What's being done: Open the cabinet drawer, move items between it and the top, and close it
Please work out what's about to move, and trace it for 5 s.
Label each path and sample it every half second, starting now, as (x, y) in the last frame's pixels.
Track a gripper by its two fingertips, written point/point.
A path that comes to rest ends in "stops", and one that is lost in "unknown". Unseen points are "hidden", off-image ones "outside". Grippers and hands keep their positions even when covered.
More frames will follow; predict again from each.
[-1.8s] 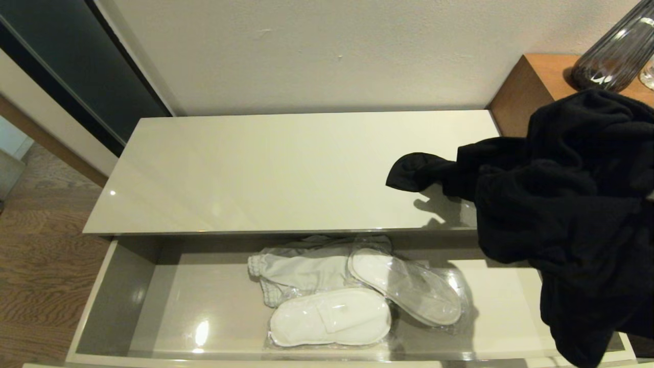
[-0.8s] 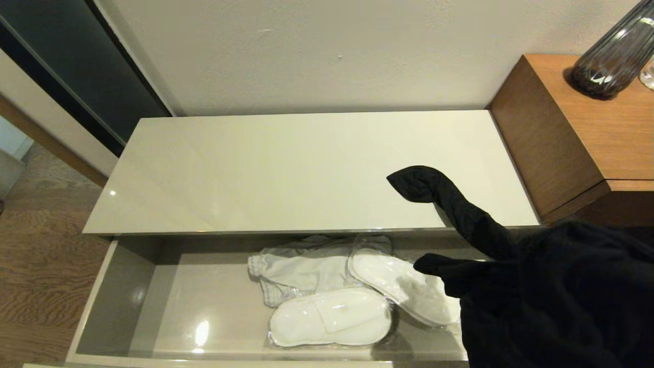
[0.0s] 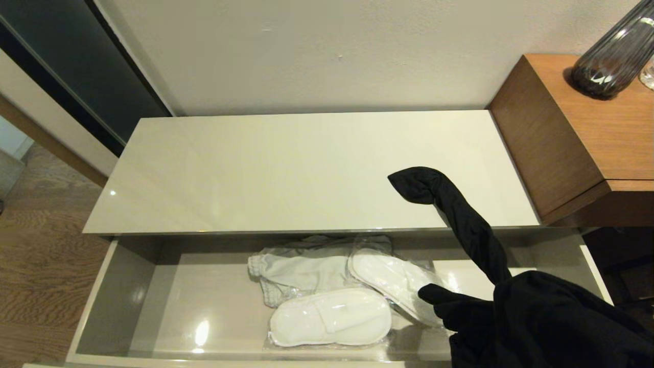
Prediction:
black garment: (538, 309) (559, 267) (580, 228) (587, 225) (589, 234) (581, 243) (591, 269) (591, 302) (580, 287) (508, 281) (483, 284)
robot's right gripper: outside outside outside outside outside outside outside outside outside (527, 258)/(529, 258) (478, 303)/(481, 303)

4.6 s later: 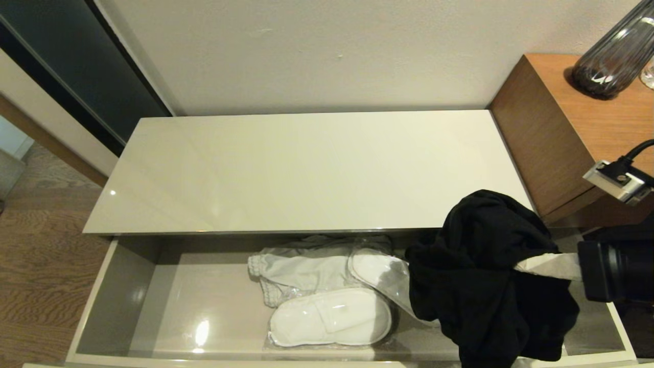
black garment: (492, 280) (481, 285) (470, 290) (462, 294) (459, 297) stops
robot's right gripper: (508, 263)/(511, 263) (474, 305)/(477, 305) (470, 286)/(473, 287) (472, 277)/(475, 277) (470, 293)/(474, 293) (470, 296)/(473, 296) (459, 292)/(486, 296) (452, 287)/(492, 292) (455, 294)/(502, 297) (498, 298)/(523, 302) (630, 348)/(632, 348)

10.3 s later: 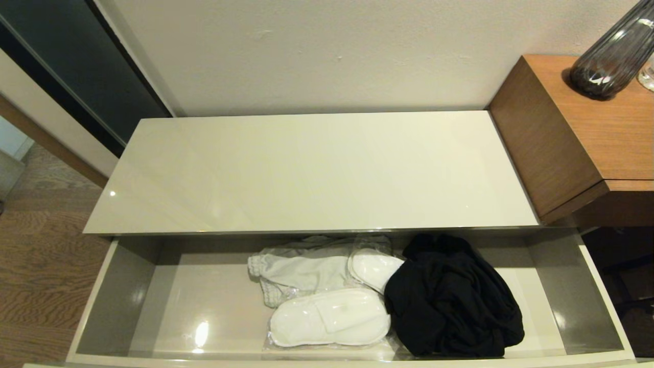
robot's left gripper: outside outside outside (27, 342)/(30, 341) (94, 356)/(97, 356) (152, 347)/(155, 347) (152, 356)/(154, 355) (149, 360)/(152, 359) (151, 366)/(154, 366) (152, 365)/(155, 365) outside

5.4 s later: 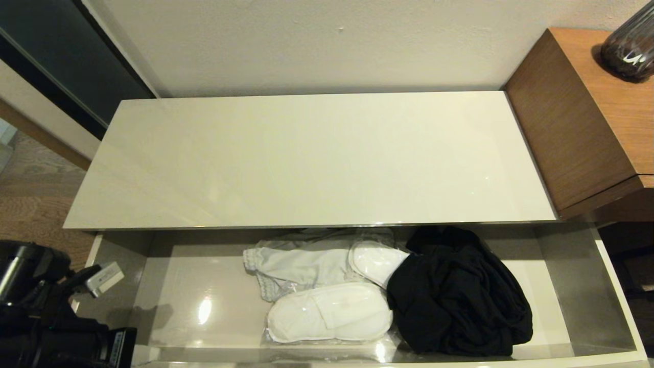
robot's left gripper: (156, 355)/(158, 355) (142, 319)/(171, 320) (173, 251)/(208, 259) (252, 270)/(284, 273) (250, 283)/(293, 290) (253, 317)/(301, 331) (273, 332)/(318, 350) (282, 316)/(324, 330) (280, 297)/(321, 308) (281, 294)/(322, 306) (290, 295)/(317, 302)

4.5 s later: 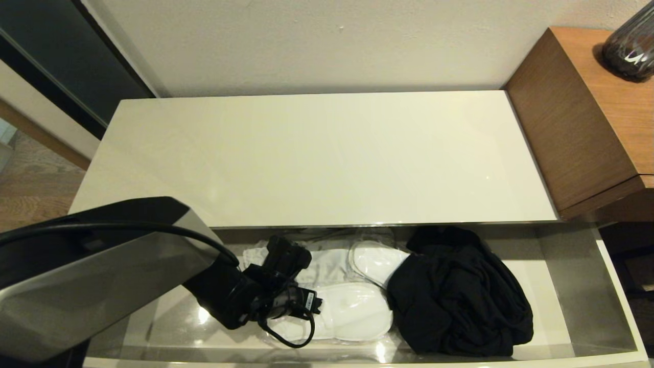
black garment: (460, 296) (460, 296) (460, 296) (459, 296) (458, 293) (458, 290) (457, 287) (456, 283) (454, 279) (453, 276) (453, 272)
white slippers in plastic wrap: (330, 313) (331, 314) (332, 315) (330, 314) (329, 312) (328, 310) (328, 308) (329, 303) (329, 300) (328, 296) (328, 293)
robot's left gripper: (282, 294)/(322, 306) (291, 295)/(316, 302) (305, 295)/(306, 296) (299, 272)/(301, 273) (290, 277)/(291, 277) (286, 278)/(288, 278) (285, 270)/(287, 271) (283, 253)/(284, 254) (284, 244)/(286, 244) (284, 230)/(286, 230) (275, 226)/(276, 226)

